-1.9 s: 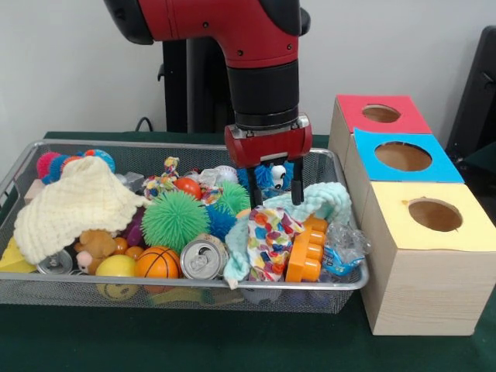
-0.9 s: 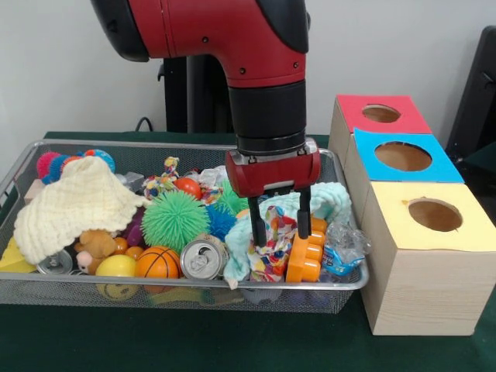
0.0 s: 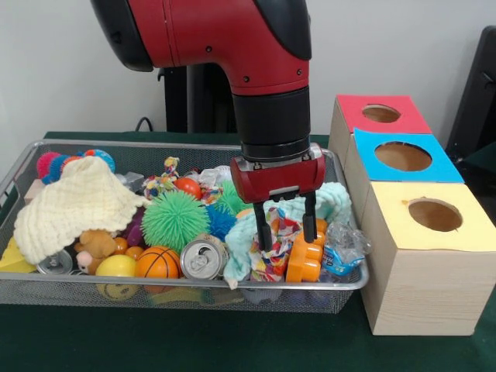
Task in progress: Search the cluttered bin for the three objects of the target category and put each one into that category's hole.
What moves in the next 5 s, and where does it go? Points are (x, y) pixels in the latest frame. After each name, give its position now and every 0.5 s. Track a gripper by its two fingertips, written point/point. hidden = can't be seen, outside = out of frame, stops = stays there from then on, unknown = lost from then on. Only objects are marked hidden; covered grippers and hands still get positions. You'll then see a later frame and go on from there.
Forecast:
multicolored polka dot cloth: (274, 245) (274, 245) (273, 247) (274, 247) (273, 248) (272, 250) (267, 253) (266, 254) (273, 242) (278, 215) (282, 194)
orange toy building block: (307, 251) (307, 251) (307, 250) (306, 250) (305, 250) (303, 251) (298, 254) (297, 254) (303, 250) stops
gripper: (304, 241)/(273, 249) (305, 239)/(274, 247) (298, 231)/(268, 238) (298, 223)/(268, 230) (296, 225)/(268, 232) (298, 230)/(270, 238) (293, 233)/(274, 238) (282, 237)/(282, 237) (292, 221)/(292, 221) (298, 188)/(298, 188) (299, 164)/(299, 164)

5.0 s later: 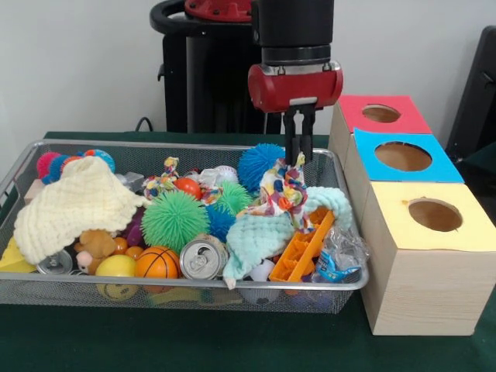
multicolored polka dot cloth: (282, 194) (293, 160) (320, 132) (340, 123) (358, 125) (381, 120) (400, 117) (398, 116) (400, 116) (427, 137) (466, 176)
gripper: (299, 160)/(299, 160) (311, 124)/(311, 124) (335, 93)/(335, 93) (357, 94)/(357, 94) (371, 99)/(371, 99) (398, 92)/(398, 92) (414, 91)/(414, 91) (409, 90)/(409, 90) (414, 88)/(414, 88) (448, 111)/(448, 111) (492, 154)/(492, 154)

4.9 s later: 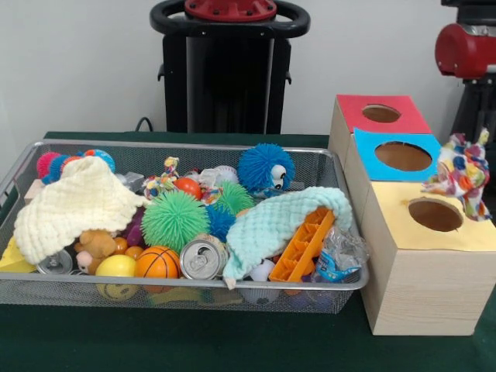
multicolored polka dot cloth: (461, 172) (486, 191) (491, 186) (485, 173) (472, 167) (452, 162) (434, 151) (414, 141) (393, 139) (391, 146) (393, 152)
gripper: (480, 142)/(480, 142) outside outside outside (494, 136)/(494, 136) (469, 128)/(469, 128) (455, 116)/(455, 116) (433, 108)/(433, 108) (411, 110)/(411, 110) (407, 115)/(407, 115) (411, 125)/(411, 125)

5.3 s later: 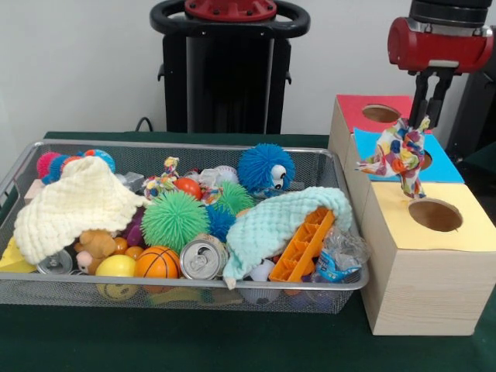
multicolored polka dot cloth: (400, 155) (412, 157) (409, 162) (408, 166) (417, 168) (431, 172) (441, 187) (448, 193) (453, 194) (451, 196) (448, 202)
gripper: (419, 125)/(419, 125) (430, 126)/(430, 126) (427, 133)/(427, 133) (425, 138)/(425, 138) (435, 137)/(435, 137) (450, 142)/(450, 142) (462, 157)/(462, 157) (470, 163)/(470, 163) (475, 163)/(475, 163) (473, 166)/(473, 166) (469, 173)/(469, 173)

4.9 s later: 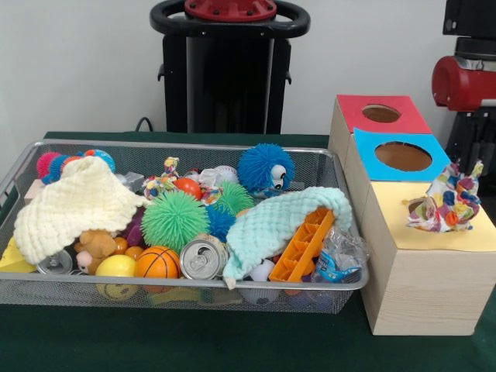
multicolored polka dot cloth: (449, 201) (445, 205) (443, 205) (437, 206) (424, 208) (389, 211) (385, 207) (411, 192) (430, 183) stops
gripper: (470, 171)/(470, 171) (467, 174)/(467, 174) (465, 175)/(465, 175) (458, 175)/(458, 175) (442, 176)/(442, 176) (407, 180)/(407, 180) (391, 179)/(391, 179) (424, 166)/(424, 166) (452, 154)/(452, 154) (446, 154)/(446, 154) (443, 155)/(443, 155)

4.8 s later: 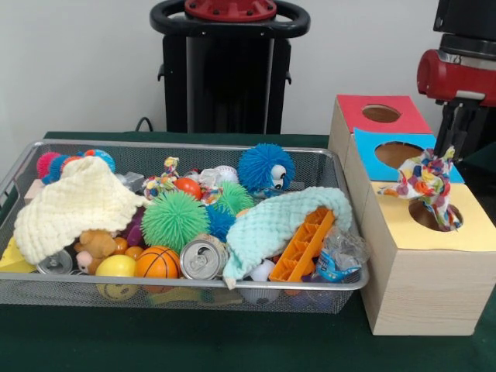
multicolored polka dot cloth: (426, 183) (431, 187) (439, 192) (441, 193) (442, 194) (432, 201) (417, 209) (423, 211) (457, 199) (470, 191) (459, 192)
gripper: (443, 154)/(443, 154) (448, 161)/(448, 161) (460, 168)/(460, 168) (463, 169)/(463, 169) (467, 171)/(467, 171) (453, 176)/(453, 176) (429, 183)/(429, 183) (437, 181)/(437, 181) (483, 164)/(483, 164) (489, 157)/(489, 157) (480, 159)/(480, 159)

